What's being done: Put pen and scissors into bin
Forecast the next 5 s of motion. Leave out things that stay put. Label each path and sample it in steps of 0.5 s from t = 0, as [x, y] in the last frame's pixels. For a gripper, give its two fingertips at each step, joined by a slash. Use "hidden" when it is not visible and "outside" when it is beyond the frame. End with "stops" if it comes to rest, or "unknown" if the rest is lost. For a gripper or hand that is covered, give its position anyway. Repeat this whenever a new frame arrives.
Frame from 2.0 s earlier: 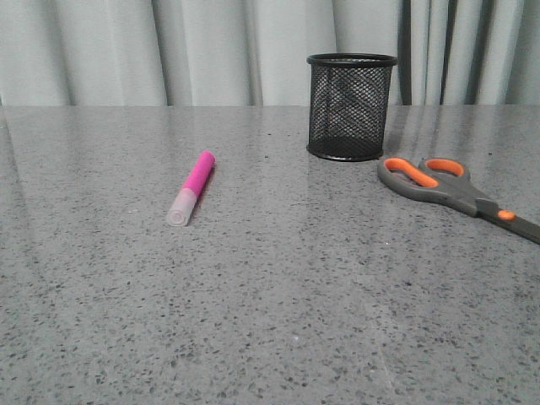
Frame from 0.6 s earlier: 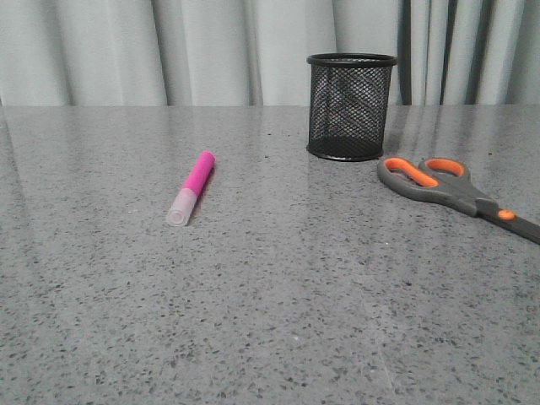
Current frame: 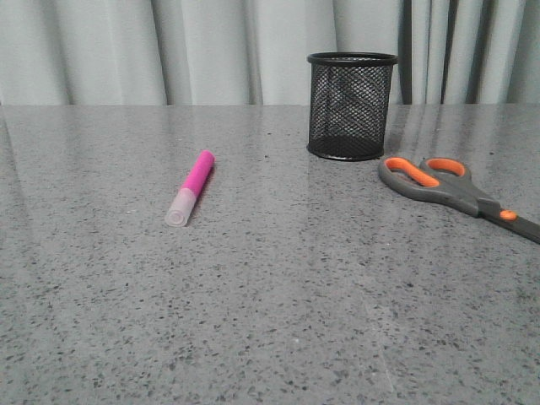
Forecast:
pink pen: [192, 188] [192, 188] [192, 188] [192, 188] [192, 188] [192, 188] [185, 185] [184, 171] [247, 28] [334, 0] [355, 34]
robot's left gripper: outside outside outside outside [141, 79]/[178, 80] [192, 149]/[226, 158] [192, 170]/[225, 181] [204, 179]/[211, 181] [257, 35]/[265, 36] outside [378, 20]/[387, 20]

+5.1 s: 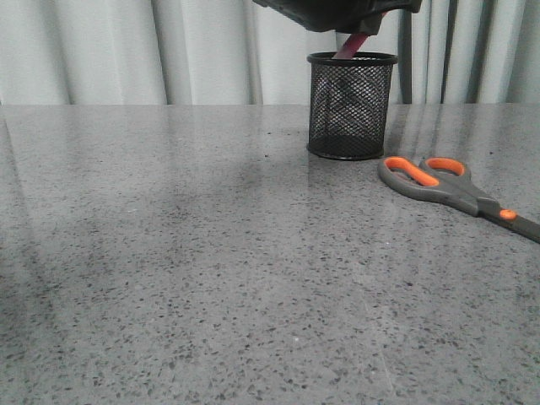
pink pen: [356, 42] [357, 76] [358, 89] stops
grey and orange scissors: [457, 193] [457, 193] [457, 193] [457, 193] [457, 193] [457, 193] [457, 193] [457, 193] [446, 130] [425, 27] [372, 2]
robot's left gripper: [378, 20]/[387, 20] outside outside outside outside stops
robot's right gripper: outside outside outside outside [508, 162]/outside [493, 191]/[526, 172] [468, 215]/[502, 196] [456, 223]/[492, 204] [465, 212]/[481, 204] outside outside

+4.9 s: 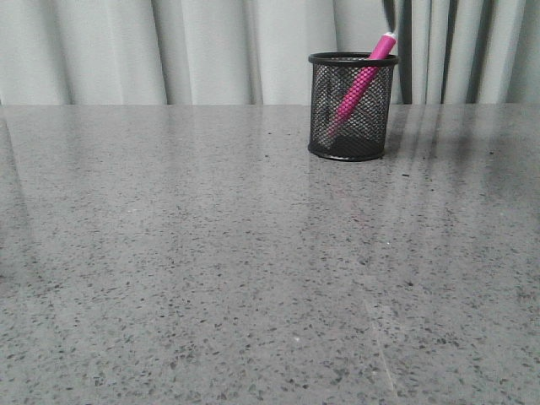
pink pen: [358, 89] [347, 91] [346, 92] [346, 92] [355, 88] stops
grey and orange scissors: [380, 0] [342, 8] [345, 39] [347, 44] [337, 60] [335, 64] stops
robot's right gripper: outside outside [335, 24]/[353, 23] [335, 30]/[356, 29] [340, 3]/[368, 2] outside outside stops

